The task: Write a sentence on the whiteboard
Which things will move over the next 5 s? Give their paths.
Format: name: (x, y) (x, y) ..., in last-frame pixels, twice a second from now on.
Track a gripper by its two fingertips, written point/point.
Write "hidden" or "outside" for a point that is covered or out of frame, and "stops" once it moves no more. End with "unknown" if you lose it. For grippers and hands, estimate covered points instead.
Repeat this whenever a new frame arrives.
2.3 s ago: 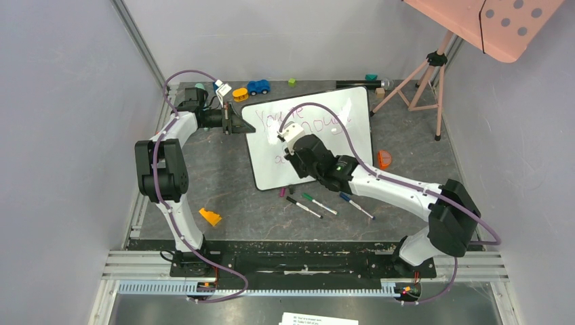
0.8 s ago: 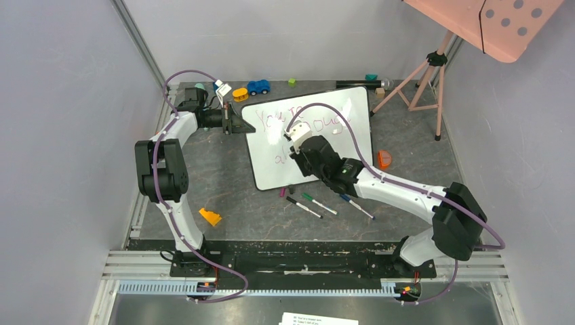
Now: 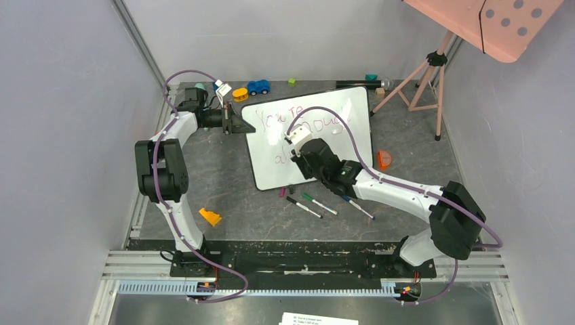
magenta marker: (295, 157) (296, 156) (298, 150) (300, 153) (300, 146) (310, 150) (308, 151) stops
robot's right gripper: (301, 161)/(302, 160) (303, 159)/(304, 158) (303, 153)/(304, 153) (306, 158)/(307, 157) (306, 150)/(307, 150) (311, 155)/(312, 154) (314, 156)/(315, 156) (310, 152)/(311, 151) (310, 157)/(311, 157) (311, 151)/(312, 150) (314, 154)/(315, 154)

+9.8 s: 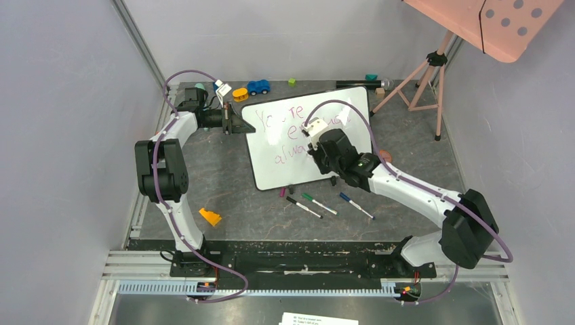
magenta marker: (312, 152) (322, 143) (323, 142) (323, 141) (323, 143) (323, 144) (323, 148) (324, 148) (329, 146) (328, 146) (338, 149)
robot's right gripper: (317, 158)/(318, 158) (324, 149)/(325, 148) (328, 148)/(329, 147) (326, 147)/(327, 146) (325, 150)/(326, 150) (329, 151)/(330, 150) (327, 157)/(328, 156) (325, 154)/(326, 153) (334, 152)/(335, 152) (334, 154)/(335, 154) (338, 150)/(339, 150)

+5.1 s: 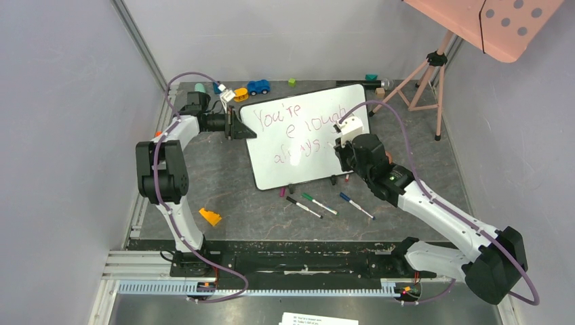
magenta marker: (339, 149) (339, 150) (340, 150) (342, 151) (343, 155) (344, 157) (343, 158) (342, 158) (342, 158) (343, 160) (339, 166)
robot's left gripper: (255, 134)/(256, 135) (249, 140)/(256, 147) (243, 142)/(251, 150) (210, 134)/(230, 136) (234, 158)/(244, 154) (267, 193)/(275, 194) (273, 194)/(278, 194) (281, 192)/(285, 193) (282, 190)/(285, 191) stops

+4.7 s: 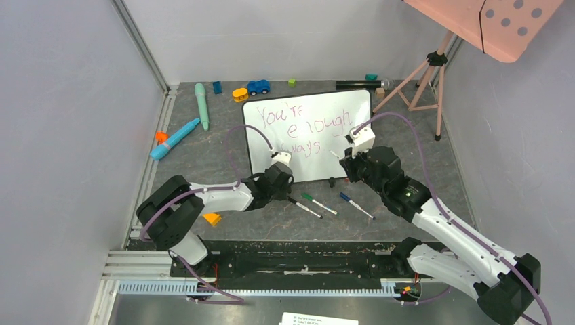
magenta marker: (343, 161) (337, 169) (327, 177) (309, 185) (303, 188) (302, 186) (301, 185) (301, 184) (300, 183) (300, 182) (304, 175)
magenta marker cap: hidden hidden (276, 186) (278, 177) (278, 167) (278, 167) (280, 169) (281, 169) (282, 170) (283, 170) (289, 162)
robot's left gripper: (283, 187)/(286, 188) (281, 190)/(281, 190) (277, 179)/(277, 179) (280, 168)/(280, 168) (276, 162)/(276, 162) (276, 162)/(276, 162) (278, 164)/(278, 164) (279, 164)/(279, 164) (279, 165)/(279, 165) (281, 165)/(281, 165) (287, 163)/(287, 163)
robot's right gripper: (342, 160)/(343, 159) (342, 161)/(343, 161) (329, 178)/(329, 177) (310, 188)/(311, 187) (306, 190)/(306, 190) (304, 188)/(304, 187) (303, 186)/(303, 186) (303, 186)/(303, 185) (303, 183)/(303, 183) (303, 183)/(303, 182) (307, 180)/(308, 180)

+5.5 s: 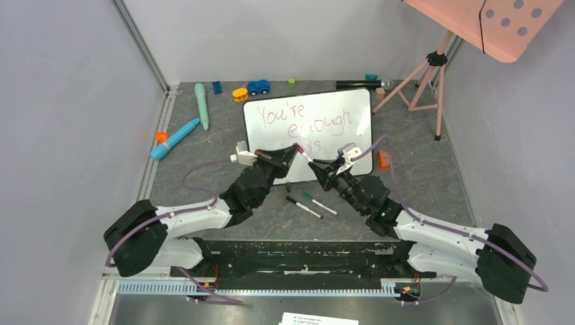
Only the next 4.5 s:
magenta marker: (312, 162) (316, 150) (321, 150) (323, 173) (327, 196) (336, 199) stops
magenta marker cap: (299, 148) (305, 136) (310, 138) (311, 165) (314, 190) (325, 186) stops
robot's left gripper: (299, 146)/(299, 146) (306, 134)/(306, 134) (333, 169)/(333, 169) (300, 182)/(309, 177) (250, 176)/(270, 173) (225, 171)/(248, 170) (196, 172)/(219, 167) (199, 161)/(219, 157) (200, 155)/(222, 151) (201, 155)/(223, 151)
robot's right gripper: (309, 161)/(310, 161) (314, 149)/(315, 148) (318, 150)/(319, 150) (327, 160)/(327, 160) (325, 196)/(326, 196) (334, 187)/(354, 180) (388, 164)/(413, 169) (403, 151)/(425, 157) (385, 157)/(412, 158) (384, 157)/(411, 158)

